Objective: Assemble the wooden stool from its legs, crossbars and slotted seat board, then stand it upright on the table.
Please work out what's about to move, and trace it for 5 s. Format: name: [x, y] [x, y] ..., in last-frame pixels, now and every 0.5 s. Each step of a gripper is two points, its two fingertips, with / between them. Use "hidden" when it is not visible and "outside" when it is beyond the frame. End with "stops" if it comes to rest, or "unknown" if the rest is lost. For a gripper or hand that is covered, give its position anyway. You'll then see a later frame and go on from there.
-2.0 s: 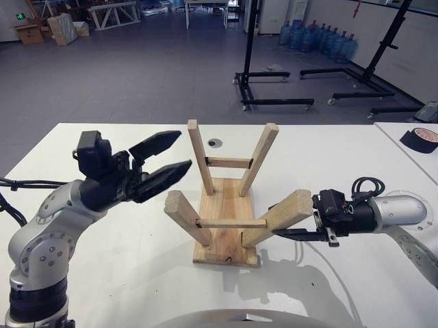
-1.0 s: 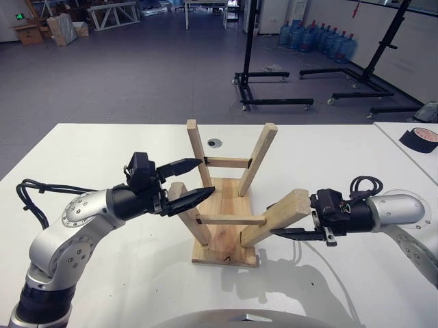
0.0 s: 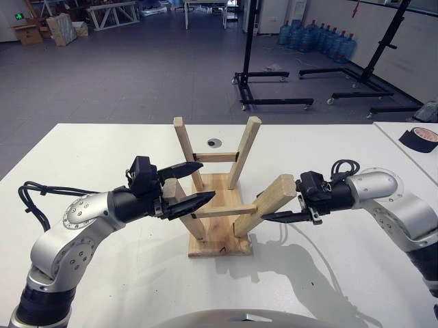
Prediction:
wooden stool: [222, 193] [219, 188] [222, 187] [222, 187] [223, 186] [223, 186] [224, 185] [225, 179] [226, 176] stops
left gripper: [216, 193]/[204, 164] [217, 187]/[204, 161] [220, 185]/[207, 157] [215, 166]/[202, 137] [212, 154]/[197, 129] [209, 144]/[195, 122] [217, 148]/[204, 125] [220, 151]/[205, 128] [220, 153]/[203, 131] [224, 168]/[208, 145] [232, 184]/[217, 161]
right gripper: [261, 217]/[257, 195] [259, 213]/[258, 187] [264, 226]/[265, 200] [286, 159]/[295, 125] [232, 138]/[253, 97] [225, 153]/[243, 119] [226, 172]/[236, 147] [233, 168]/[244, 145] [236, 162]/[249, 140] [233, 162]/[245, 139] [237, 156]/[254, 135]

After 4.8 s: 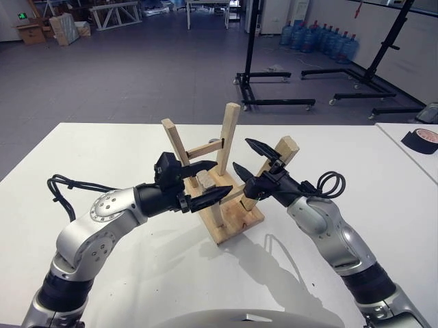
wooden stool: [223, 176] [222, 175] [220, 173] [216, 172] [213, 172] [211, 173] [213, 170] [221, 161] [230, 152] [236, 144] [235, 145]
left gripper: [233, 187]/[218, 163] [232, 181]/[216, 158] [232, 178]/[216, 155] [232, 178]/[216, 154] [231, 177]/[215, 153] [234, 179]/[219, 155] [236, 180]/[222, 155] [230, 173]/[217, 146] [223, 166]/[213, 137] [216, 160]/[207, 131] [211, 163]/[202, 137]
right gripper: [233, 162]/[245, 139] [244, 147]/[268, 128] [248, 137]/[279, 122] [243, 135]/[272, 120] [235, 142]/[262, 124] [231, 142]/[257, 125] [234, 148]/[255, 130] [243, 141]/[265, 127] [253, 134]/[274, 123] [257, 140]/[277, 128] [238, 183]/[254, 164]

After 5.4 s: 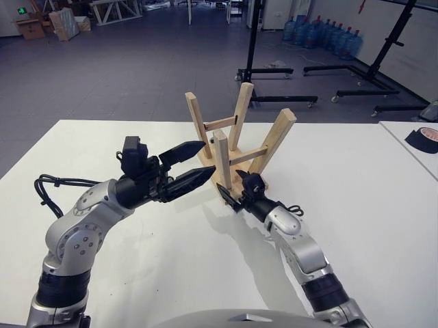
wooden stool: [235, 145] [236, 145] [222, 172] [220, 196] [225, 202] [228, 200] [228, 200] [228, 200] [228, 200] [228, 197] [234, 186]
left gripper: [216, 167]/[206, 143] [216, 167]/[204, 143] [220, 170]/[208, 143] [239, 188]/[224, 155] [236, 184]/[220, 153] [214, 200]/[202, 172] [191, 239]/[187, 212] [188, 248]/[185, 221] [188, 246]/[185, 224] [183, 239]/[182, 223] [180, 206]/[177, 191]
right gripper: [216, 183]/[236, 169] [218, 173]/[233, 167] [232, 190]/[241, 186] [246, 202]/[253, 197] [263, 197]/[268, 198] [270, 211]/[274, 205] [269, 244]/[271, 222] [264, 251]/[268, 226] [261, 251]/[265, 230] [263, 248]/[266, 232] [264, 237]/[270, 224]

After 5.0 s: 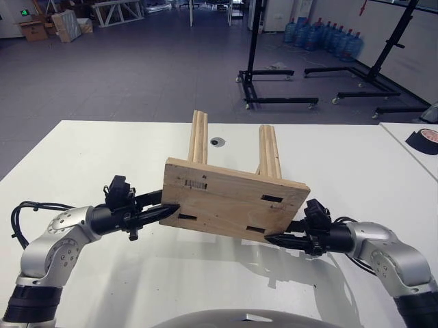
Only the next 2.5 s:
wooden stool: [234, 186] [230, 166] [221, 146] [225, 140] [229, 145] [232, 146]
left gripper: [180, 206]/[177, 191] [173, 166]/[166, 157] [166, 144]/[163, 146] [174, 124]/[172, 135] [180, 118]/[179, 133] [158, 118]/[142, 133]
right gripper: [264, 237]/[270, 224] [266, 209]/[273, 202] [268, 164]/[271, 168] [275, 135]/[275, 146] [276, 124]/[276, 138] [282, 117]/[296, 131]

